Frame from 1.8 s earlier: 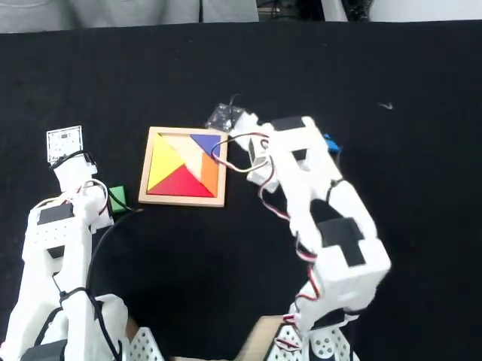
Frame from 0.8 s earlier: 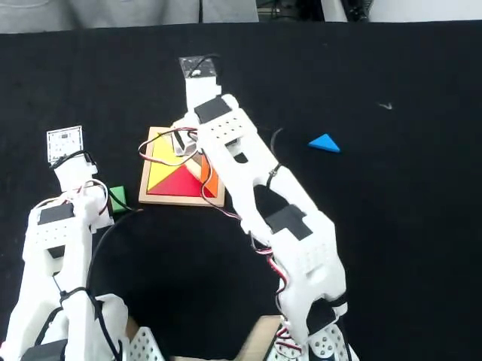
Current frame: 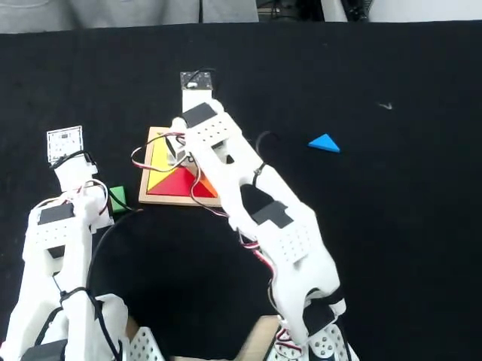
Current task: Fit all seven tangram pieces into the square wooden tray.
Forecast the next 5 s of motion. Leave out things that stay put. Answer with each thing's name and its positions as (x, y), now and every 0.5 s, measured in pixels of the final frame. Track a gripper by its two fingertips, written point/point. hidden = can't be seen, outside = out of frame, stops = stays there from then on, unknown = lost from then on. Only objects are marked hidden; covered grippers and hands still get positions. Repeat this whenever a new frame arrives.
left gripper: (99, 220)/(105, 218) (99, 220)/(105, 218) (96, 220)/(102, 218) (96, 220)/(102, 218) (96, 220)/(102, 218) (96, 220)/(102, 218) (94, 218)/(100, 216) (90, 214)/(96, 212) (75, 203)/(86, 198) (57, 185)/(80, 177) (89, 192)/(127, 190)
right gripper: (186, 165)/(202, 164) (183, 167)/(200, 165) (183, 161)/(199, 156) (186, 176)/(195, 170) (182, 171)/(190, 167) (184, 164)/(192, 160) (183, 158)/(191, 154) (178, 155)/(187, 151) (191, 147)/(200, 143) (237, 141)/(248, 137) (295, 180)/(306, 178)

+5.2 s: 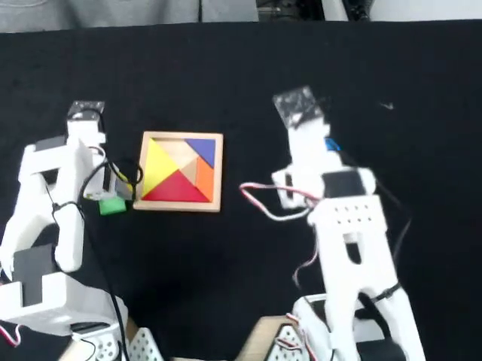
green square: (113, 200) (113, 200) (109, 199) (107, 198) (108, 197) (109, 197) (111, 195) (118, 196) (125, 197) stops
left gripper: (95, 196)/(133, 193) (95, 198)/(131, 193) (93, 200)/(125, 195) (90, 191)/(121, 185) (88, 196)/(126, 190) (89, 201)/(130, 196) (94, 196)/(125, 193) (101, 196)/(129, 191) (112, 196)/(135, 193) (120, 193)/(136, 192) (120, 194)/(136, 193)
right gripper: (294, 203)/(304, 201) (292, 212)/(303, 209) (290, 215)/(300, 212) stops

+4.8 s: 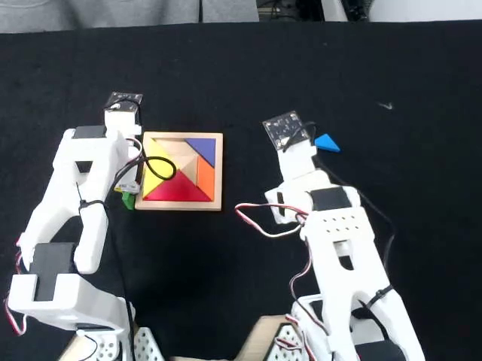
green square: (128, 198) (128, 197) (133, 160) (161, 156) (179, 155) (180, 156) (181, 157) (182, 157) (180, 155) stops
left gripper: (120, 192)/(136, 192) (120, 197)/(136, 196) (125, 158)/(142, 159) (153, 152)/(170, 156) (170, 150)/(186, 155) (171, 151)/(187, 157) (174, 153)/(191, 163) (173, 153)/(191, 165) (160, 146)/(175, 151) (154, 142)/(166, 145) (150, 143)/(161, 146)
right gripper: (290, 217)/(300, 214) (290, 217)/(300, 214) (290, 217)/(300, 214) (298, 215)/(309, 212) (304, 213)/(315, 211) stops

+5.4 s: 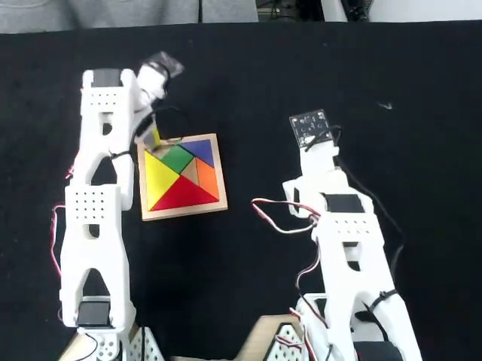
small blue triangle: hidden hidden (325, 144) hidden hidden (321, 143) (289, 148) (224, 155) (175, 159) (157, 157) (153, 160)
left gripper: (145, 144)/(155, 147) (119, 89)/(130, 85) (108, 86)/(119, 80) (96, 158)/(106, 152) (96, 207)/(105, 202) (100, 213)/(109, 207) (100, 220)/(109, 214) (84, 235)/(92, 230) (63, 254)/(69, 248) (54, 259)/(60, 254) (53, 260)/(59, 255)
right gripper: (304, 214)/(315, 211) (322, 167)/(340, 164) (325, 152)/(348, 141) (324, 155)/(344, 137) (320, 151)/(338, 134) (318, 149)/(331, 136) (281, 147)/(295, 138) (215, 151)/(231, 147) (168, 153)/(184, 155) (154, 152)/(169, 157) (150, 153)/(164, 161)

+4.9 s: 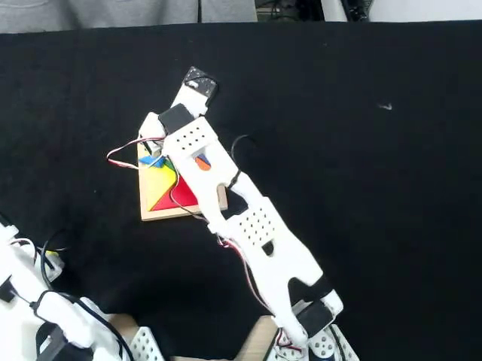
small blue triangle: (153, 160) (154, 161) hidden hidden (156, 157) hidden hidden (157, 150) stops
right gripper: (151, 153)/(166, 161) (143, 153)/(159, 160) (145, 167)/(158, 170) (148, 161)/(160, 164) (151, 158)/(162, 161) (154, 158)/(165, 161) (158, 159)/(168, 160) (164, 158)/(174, 159) (166, 151)/(176, 152) (160, 146)/(170, 146) (156, 149)/(166, 149)

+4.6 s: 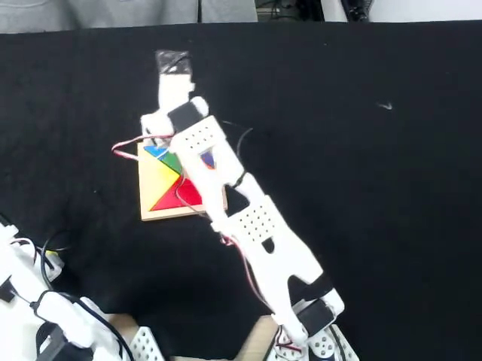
square wooden tray: (182, 177) (182, 177) (182, 177) (182, 177) (186, 181) (187, 183) (185, 187) (182, 194) (182, 194) (182, 194) (193, 194)
small tan wooden triangle: hidden hidden hidden hidden (196, 177) (196, 177) (195, 182) (194, 193) (194, 193) (194, 193) (204, 192)
green square: (177, 159) (177, 160) (177, 160) (177, 160) hidden (182, 165) (183, 169) (184, 176) (184, 176) (184, 176) (194, 176)
small blue triangle: (158, 151) (158, 152) (159, 152) (159, 152) (162, 158) (163, 159) (165, 161) (167, 165) (167, 165) (167, 165) (177, 165)
large yellow triangle: (158, 178) (158, 178) (158, 178) (158, 178) (162, 185) (163, 187) (162, 189) (159, 192) (159, 192) (159, 192) (170, 193)
large red triangle: (183, 196) (183, 196) (183, 196) (183, 196) (189, 201) (191, 202) (188, 207) (182, 214) (182, 214) (182, 214) (193, 214)
orange parallelogram: (207, 178) (207, 178) (207, 178) (207, 178) (212, 181) (214, 181) (213, 188) (209, 202) (209, 202) (209, 202) (220, 200)
purple triangle: (201, 150) (201, 150) (201, 150) (201, 150) hidden (203, 153) (205, 159) (207, 170) (207, 170) (207, 170) (217, 169)
left gripper: (53, 260)/(59, 255) (53, 260)/(59, 255) (53, 260)/(59, 255) (53, 260)/(59, 255) (53, 260)/(59, 255) (53, 260)/(59, 255) (53, 260)/(59, 255) (66, 250)/(73, 245) (121, 207)/(130, 205) (129, 203)/(138, 201) (142, 201)/(151, 200)
right gripper: (158, 145)/(168, 145) (156, 150)/(166, 150) (154, 155)/(164, 154) (152, 149)/(162, 148) (153, 159)/(162, 156) (175, 147)/(185, 144) (196, 146)/(205, 144) (211, 143)/(221, 142) (253, 112)/(264, 112) (274, 155)/(285, 155) (284, 174)/(295, 174)

